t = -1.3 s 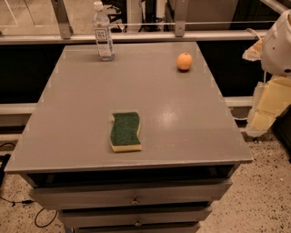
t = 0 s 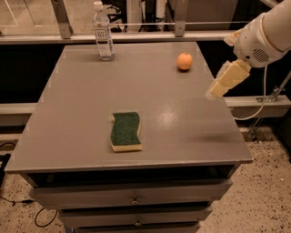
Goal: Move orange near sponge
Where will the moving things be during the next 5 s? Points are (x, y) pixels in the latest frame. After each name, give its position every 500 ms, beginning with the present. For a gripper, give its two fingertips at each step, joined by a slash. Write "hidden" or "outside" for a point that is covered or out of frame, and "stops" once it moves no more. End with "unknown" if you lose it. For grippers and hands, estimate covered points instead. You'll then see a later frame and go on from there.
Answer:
orange: (184, 61) (184, 61) (184, 61) (184, 61) (184, 61) (185, 61) (185, 58) (182, 56) (171, 65) (169, 69) (163, 86)
robot gripper: (210, 97)/(210, 91) (189, 80)/(189, 75) (177, 71)/(178, 67) (172, 69)/(174, 65) (171, 71)/(174, 67) (177, 68)/(181, 60) (178, 64)/(183, 56) (176, 64)/(180, 53) (165, 74)/(170, 61) (163, 79)/(168, 65) (157, 96)/(161, 80)

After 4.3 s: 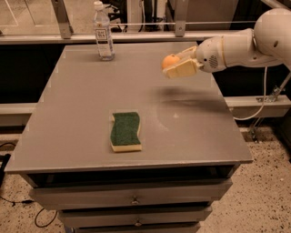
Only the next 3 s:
orange: (171, 64) (165, 80) (157, 100) (151, 118) (147, 128) stops
robot gripper: (165, 73)/(170, 60) (159, 91)/(163, 75) (152, 112)/(156, 93) (146, 130)/(149, 109) (144, 141)/(146, 117) (149, 149)/(148, 109) (155, 158)/(150, 101)

